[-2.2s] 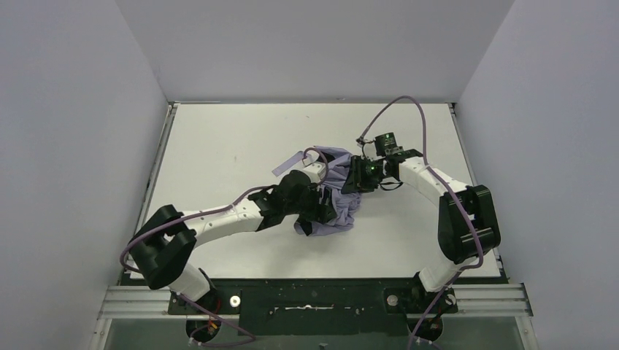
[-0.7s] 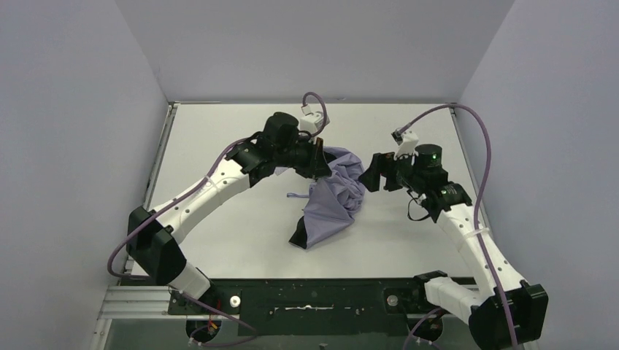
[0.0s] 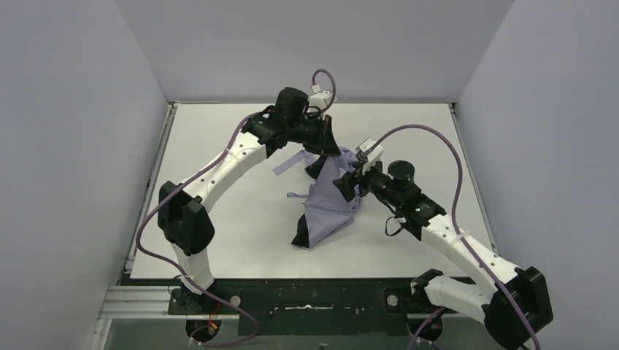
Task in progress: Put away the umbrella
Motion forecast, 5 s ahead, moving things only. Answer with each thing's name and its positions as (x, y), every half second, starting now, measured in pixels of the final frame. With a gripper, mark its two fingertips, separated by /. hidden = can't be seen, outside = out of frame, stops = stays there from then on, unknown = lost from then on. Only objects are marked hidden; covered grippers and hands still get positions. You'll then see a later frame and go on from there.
lavender folding umbrella: (331, 194) (331, 194) (334, 190) (341, 178) (347, 170) (348, 166) (348, 165) (348, 166) (347, 177) (345, 191) (344, 196)
robot's left gripper: (338, 152)/(339, 152) (339, 153)/(340, 153) (320, 151)/(334, 155) (299, 200)/(318, 214) (294, 209)/(313, 231) (303, 212)/(318, 234) (315, 205)/(327, 219) (327, 208)/(328, 210) (344, 242)/(344, 244) (330, 242)/(335, 260) (288, 217)/(303, 232)
robot's right gripper: (334, 180)/(352, 164) (327, 174)/(342, 160) (341, 156)/(343, 155) (349, 136)/(350, 136) (348, 141)/(349, 141) (345, 133)/(347, 134) (345, 135)/(346, 135) (345, 135)/(347, 136) (344, 141)/(346, 141) (334, 171)/(336, 170) (332, 233)/(336, 229)

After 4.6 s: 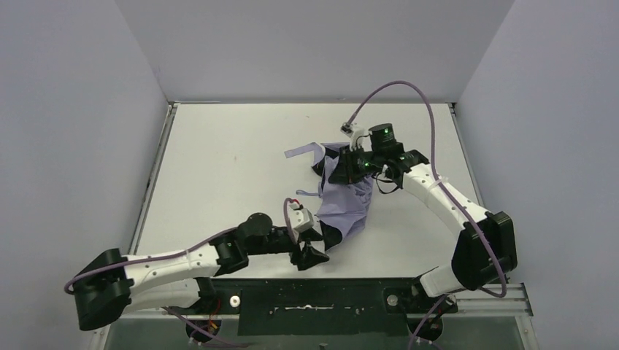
robot's left gripper: (324, 239)/(329, 257) (284, 217)/(301, 231) (292, 210)/(309, 222) (319, 200)/(333, 210) (342, 237)/(351, 246) (339, 249)/(349, 259) (311, 222)/(327, 233) (302, 170)/(322, 173) (321, 181)/(339, 182) (334, 184)/(345, 183) (339, 175)/(340, 175)
robot's right gripper: (328, 180)/(331, 179) (334, 243)/(340, 238) (328, 252)/(341, 243) (352, 219)/(357, 217) (368, 211)/(373, 211) (356, 234)/(362, 234) (354, 218)/(361, 219) (353, 239)/(360, 241) stops

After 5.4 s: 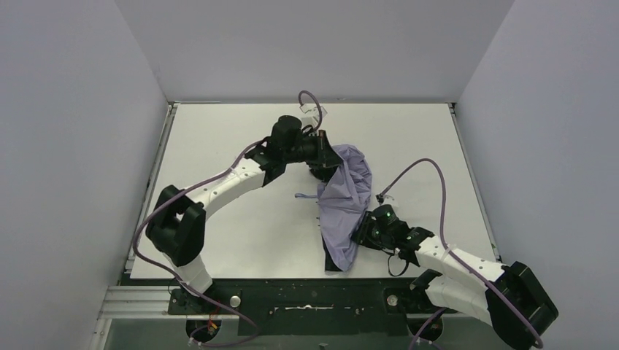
lavender folding umbrella: (343, 202) (339, 200) (335, 198) (333, 197) (333, 197) (333, 198) (333, 199) (333, 200) (332, 203) (332, 207) (331, 208)
robot's left gripper: (342, 161)/(343, 161) (335, 192)/(335, 193) (318, 202)/(325, 205) (308, 195)/(328, 204) (326, 197)/(340, 203) (330, 198)/(333, 200) (328, 210)/(337, 216) (328, 212)/(330, 213) (328, 248)/(329, 248) (328, 259)/(329, 260) (326, 262)/(328, 264)
robot's right gripper: (353, 238)/(360, 240) (341, 224)/(351, 227) (341, 224)/(354, 226) (342, 226)/(355, 228) (342, 226)/(355, 228) (342, 226)/(355, 229) (346, 227)/(359, 229) (352, 223)/(366, 225) (351, 202)/(363, 203) (330, 209)/(335, 209) (333, 237)/(337, 237)

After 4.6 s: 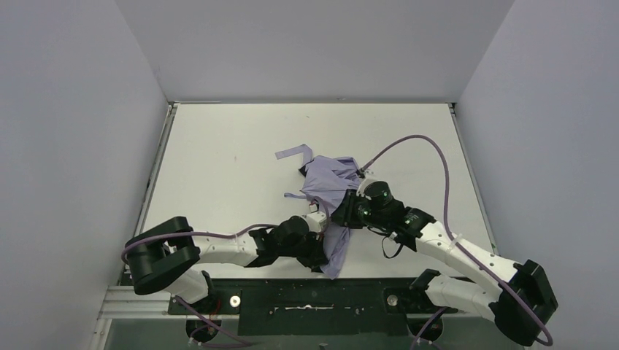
robot's left gripper: (327, 260)/(328, 261) (325, 259)/(329, 263) (299, 204)/(315, 211) (295, 171)/(315, 167) (311, 182)/(332, 175) (329, 172)/(333, 171) (338, 172)/(339, 172) (331, 237)/(332, 238) (330, 247)/(331, 248) stops
robot's right gripper: (329, 218)/(333, 218) (335, 241)/(339, 241) (336, 244)/(340, 244) (336, 243)/(340, 244) (337, 243)/(341, 244) (338, 243)/(342, 244) (339, 243)/(344, 243) (339, 242)/(345, 243) (347, 228)/(357, 229) (339, 221)/(354, 222) (338, 211)/(348, 211)

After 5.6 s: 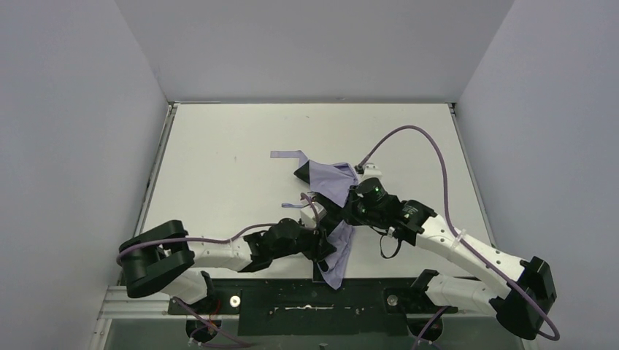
robot's left gripper: (330, 242)/(336, 247) (331, 212)/(345, 224) (327, 206)/(340, 217) (335, 205)/(338, 207) (330, 193)/(331, 193) (334, 179)/(335, 180) (330, 177)/(333, 179) (328, 222)/(329, 223) (325, 261)/(326, 262) (331, 265)/(332, 265) (329, 265)/(331, 266)
robot's right gripper: (341, 213)/(343, 213) (337, 201)/(339, 201) (336, 202)/(338, 202) (336, 202)/(338, 202) (344, 215)/(347, 215) (336, 237)/(338, 237) (339, 241)/(341, 242) (338, 241)/(340, 242) (346, 224)/(348, 225) (330, 223)/(332, 223) (330, 240)/(332, 241)

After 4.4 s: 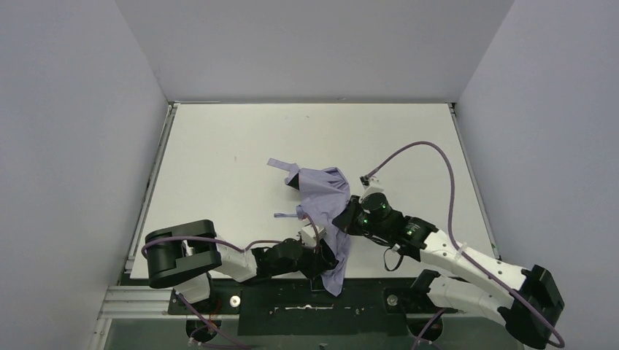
lavender folding umbrella: (324, 222) (324, 222) (323, 220) (323, 219) (323, 219) (323, 219) (322, 217) (320, 211) (318, 207) (317, 212) (317, 217)
robot's left gripper: (331, 264)/(332, 265) (330, 265)/(331, 266) (316, 233)/(333, 244) (272, 172)/(293, 162) (281, 188)/(298, 172) (291, 181)/(295, 176) (303, 159)/(303, 159) (320, 149)/(320, 149) (323, 201)/(324, 201) (317, 232)/(318, 232) (322, 233)/(323, 233)
robot's right gripper: (333, 221)/(335, 222) (329, 237)/(331, 238) (328, 238)/(330, 239) (328, 237)/(330, 237) (328, 237)/(330, 237) (328, 237)/(330, 237) (328, 237)/(330, 237) (326, 231)/(328, 231) (325, 224)/(327, 224) (332, 219)/(336, 220) (333, 224)/(344, 224)

